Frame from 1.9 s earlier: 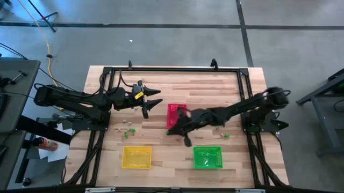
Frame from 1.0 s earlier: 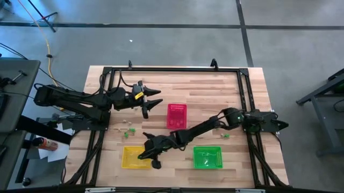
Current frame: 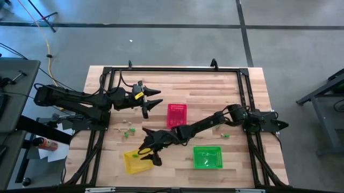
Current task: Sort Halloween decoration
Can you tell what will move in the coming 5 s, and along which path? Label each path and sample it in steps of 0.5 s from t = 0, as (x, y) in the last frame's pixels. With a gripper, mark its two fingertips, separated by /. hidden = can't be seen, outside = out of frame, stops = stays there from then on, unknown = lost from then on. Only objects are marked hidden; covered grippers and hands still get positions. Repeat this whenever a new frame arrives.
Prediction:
robot's left gripper: (161, 92)/(163, 100) (161, 92)/(163, 99) (161, 92)/(163, 99) (162, 95)/(163, 103) (162, 96)/(163, 103) (162, 96)/(163, 104) (139, 117)/(139, 125) (131, 123)/(131, 130) (132, 128)/(131, 135) (132, 133)/(132, 133) (149, 125)/(149, 125)
robot's right gripper: (141, 158)/(140, 149) (161, 142)/(158, 134) (185, 125)/(183, 117) (183, 110)/(184, 101) stops

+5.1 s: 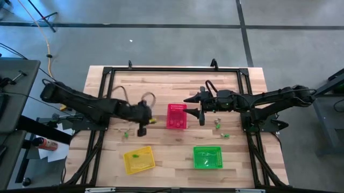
small green toy: hidden hidden hidden (162, 114) (158, 131) hidden hidden (140, 166) stops
robot's left gripper: (155, 121)/(155, 121) (166, 105)/(166, 105) (166, 104)/(166, 105) (166, 109)/(166, 110) (149, 149)/(149, 150) (140, 164)/(140, 164) (140, 161)/(140, 165) (147, 151)/(147, 156) (164, 97)/(165, 104) (165, 95)/(166, 101) (165, 92)/(166, 99)
robot's right gripper: (183, 109)/(184, 101) (183, 107)/(183, 99) (183, 107)/(183, 99) (183, 107)/(183, 99) (183, 108)/(183, 99) (183, 108)/(183, 100) (183, 109)/(183, 100) (183, 109)/(183, 100) (183, 106)/(183, 98) (183, 106)/(183, 98) (196, 115)/(200, 111)

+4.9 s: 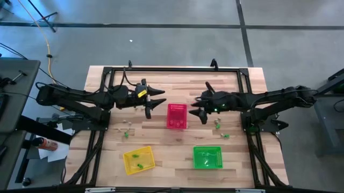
small green toy: (218, 127) (218, 127) (218, 127) (218, 127) (218, 127) (218, 127) (218, 125) (202, 114) (186, 102) stops
robot's right gripper: (190, 112)/(192, 106) (216, 122)/(223, 120) (216, 128)/(223, 126) (215, 127)/(222, 127) (217, 124)/(223, 125) (220, 125)/(221, 125) (218, 123)/(218, 123) (200, 115)/(200, 115) (186, 98)/(186, 98) stops

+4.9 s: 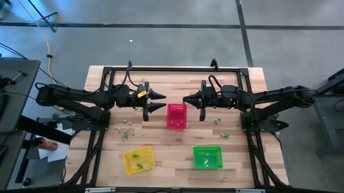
small green toy: (184, 102) (184, 102) (182, 102) (180, 102) (179, 102) (179, 102) (179, 102) (179, 102) (172, 103) (161, 111) (150, 133)
robot's left gripper: (166, 97)/(166, 104) (166, 97)/(166, 104) (170, 98)/(171, 105) (177, 100)/(177, 106) (182, 99)/(183, 106) (182, 100)/(182, 106) (182, 103)/(182, 103) (181, 104)/(181, 104) (173, 105)/(173, 106) (163, 111)/(163, 111) (154, 129)/(154, 130)
robot's right gripper: (183, 99)/(183, 99) (183, 99)/(183, 99) (182, 98)/(182, 98) (180, 98)/(180, 98) (179, 99)/(179, 99) (179, 99)/(179, 99) (179, 99)/(179, 98) (181, 93)/(182, 89) (194, 92)/(197, 85) (196, 94)/(200, 87) (196, 94)/(200, 87)

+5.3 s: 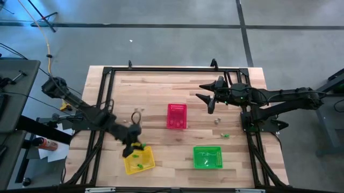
small green toy: (144, 145) (140, 157) (141, 159) hidden hidden (148, 159) stops
robot's left gripper: (143, 149)/(143, 149) (138, 160)/(139, 161) (138, 160)/(138, 161) (139, 161)/(139, 163) (139, 161)/(139, 165) (148, 136)/(148, 142) (163, 93)/(164, 99) (166, 89)/(167, 95) (165, 87)/(167, 93) stops
robot's right gripper: (196, 94)/(200, 87) (197, 93)/(201, 86) (198, 91)/(202, 85) (198, 92)/(202, 85) (198, 93)/(203, 86) (198, 93)/(203, 86) (197, 89)/(201, 83) (197, 90)/(201, 83) (196, 94)/(200, 88) (213, 108)/(218, 105) (225, 128)/(228, 121)

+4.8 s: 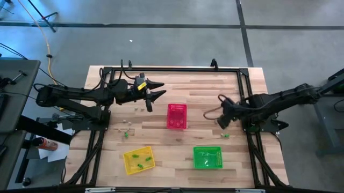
robot's left gripper: (164, 84)/(166, 90) (164, 84)/(166, 90) (164, 84)/(166, 90) (164, 84)/(166, 89) (164, 84)/(166, 89) (162, 85)/(164, 90) (160, 84)/(162, 90) (167, 93)/(169, 96) (170, 96)/(172, 98) (172, 99)/(173, 100) (172, 100)/(172, 100)
robot's right gripper: (220, 120)/(225, 115) (228, 136)/(229, 129) (226, 136)/(228, 130) (227, 138)/(228, 131) (227, 135)/(228, 131) (225, 132)/(226, 132) (201, 114)/(201, 114) (179, 96)/(179, 96) (174, 98)/(174, 98) stops

